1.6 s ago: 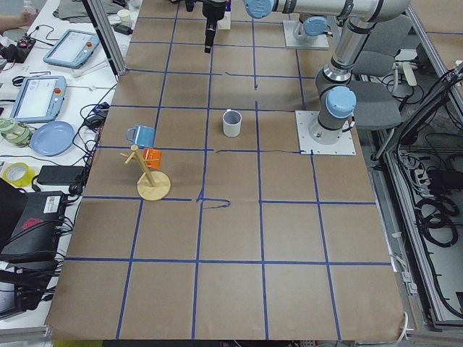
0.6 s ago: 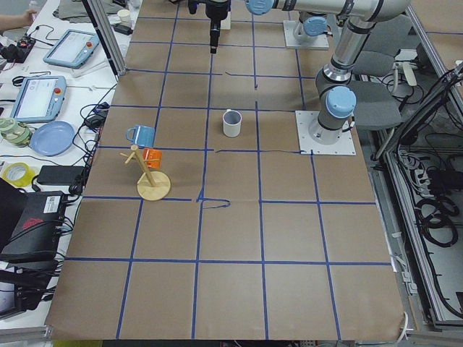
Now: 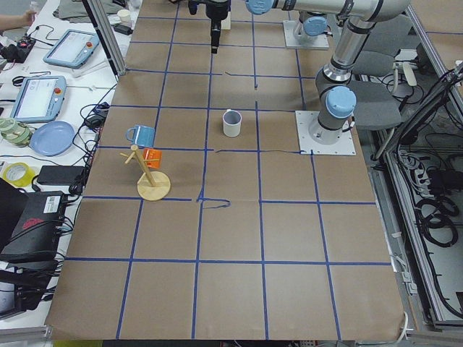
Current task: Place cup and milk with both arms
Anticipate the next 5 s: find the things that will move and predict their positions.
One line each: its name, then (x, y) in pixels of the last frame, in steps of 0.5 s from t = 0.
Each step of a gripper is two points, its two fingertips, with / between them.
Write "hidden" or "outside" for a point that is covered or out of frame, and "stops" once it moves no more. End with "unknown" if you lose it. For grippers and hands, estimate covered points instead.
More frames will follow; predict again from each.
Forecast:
white cup: (231, 124) (231, 124) (231, 124) (231, 124) (231, 124) (231, 124) (231, 123) (231, 123) (228, 95) (224, 66) (229, 65)
left gripper: (214, 54)/(214, 50) (215, 56)/(215, 52) (215, 67)/(215, 62) (217, 97)/(216, 92) (225, 116)/(223, 110) (230, 129)/(229, 122) (230, 129)/(230, 123) (231, 129)/(231, 124) (229, 100)/(229, 95) (228, 70)/(228, 66) (234, 68)/(233, 64)

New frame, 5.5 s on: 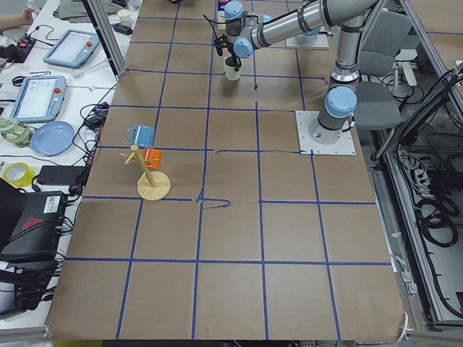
blue and white milk carton: (224, 13) hidden hidden hidden hidden (225, 16) (226, 25) (227, 34) (230, 39) (233, 43) (235, 45)
left gripper: (237, 71)/(237, 67) (227, 73)/(227, 68) (219, 73)/(219, 68) (213, 68)/(213, 63) (208, 62)/(208, 58) (205, 58)/(205, 55) stops
right gripper: outside outside outside outside outside outside outside (226, 25)/(226, 20) (228, 28)/(229, 23) (232, 32)/(232, 27) (234, 34)/(234, 29)

